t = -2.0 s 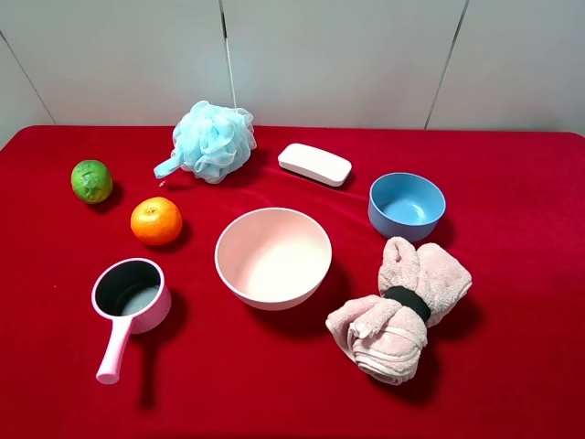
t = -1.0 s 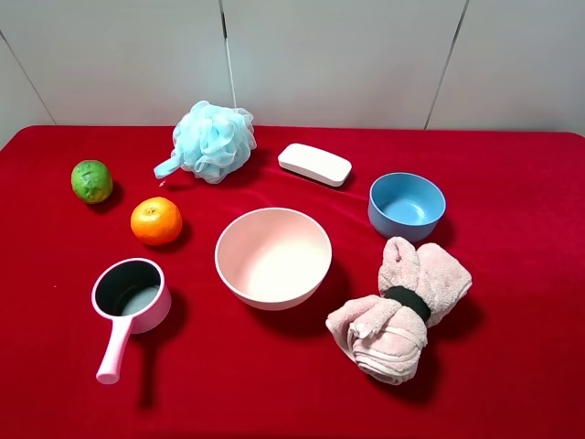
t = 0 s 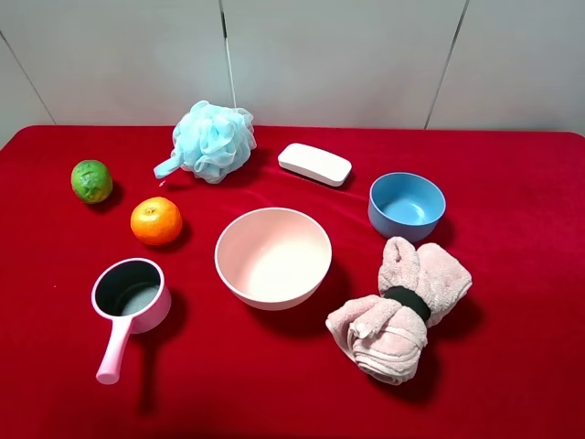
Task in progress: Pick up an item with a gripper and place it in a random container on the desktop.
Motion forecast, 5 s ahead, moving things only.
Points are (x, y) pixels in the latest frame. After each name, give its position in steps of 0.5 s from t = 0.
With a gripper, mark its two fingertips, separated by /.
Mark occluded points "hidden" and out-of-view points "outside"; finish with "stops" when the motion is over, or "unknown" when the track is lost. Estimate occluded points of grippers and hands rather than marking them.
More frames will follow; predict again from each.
black robot gripper: outside outside (51, 161)/(0, 162) (81, 168)/(6, 168) (124, 187)/(54, 183) (160, 213)/(98, 202) (174, 222)/(115, 209) (182, 230)/(125, 217) (180, 237)/(130, 224) (177, 238)/(134, 223) (176, 238)/(134, 222)

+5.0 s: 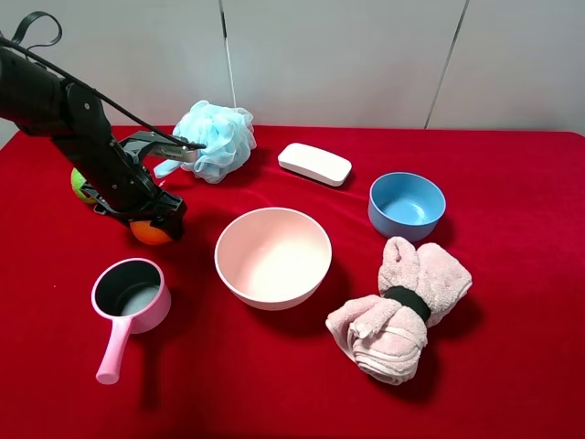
orange: (155, 220) (155, 203) (155, 185) (168, 172) (198, 163) (228, 155) (264, 168) (282, 186) (276, 203) (270, 224) (271, 226)
black robot gripper: (176, 238)/(134, 222) (177, 220)/(133, 205) (178, 201)/(132, 187) (191, 189)/(144, 173) (220, 183)/(173, 164) (249, 177)/(201, 154) (284, 194)/(236, 166) (301, 215)/(254, 181) (294, 232)/(251, 197) (290, 251)/(251, 217) (292, 254)/(252, 219)

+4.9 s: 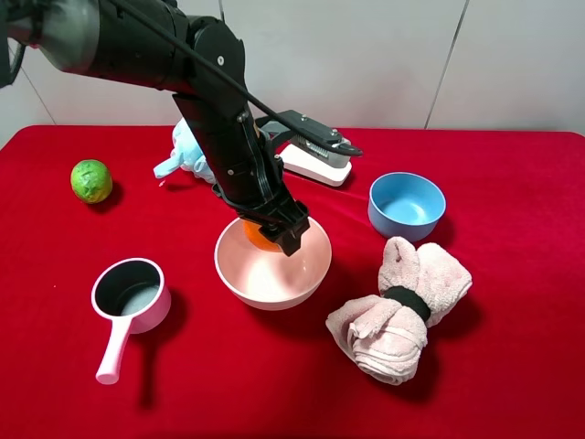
orange: (271, 226) (271, 226) (279, 262) stops
black robot gripper: (292, 253)/(252, 219) (292, 254)/(252, 219) (296, 259)/(244, 215) (294, 253)/(242, 207) (288, 240)/(237, 195) (270, 204)/(219, 160) (235, 166)/(174, 124) (190, 138)/(117, 101) outside outside outside

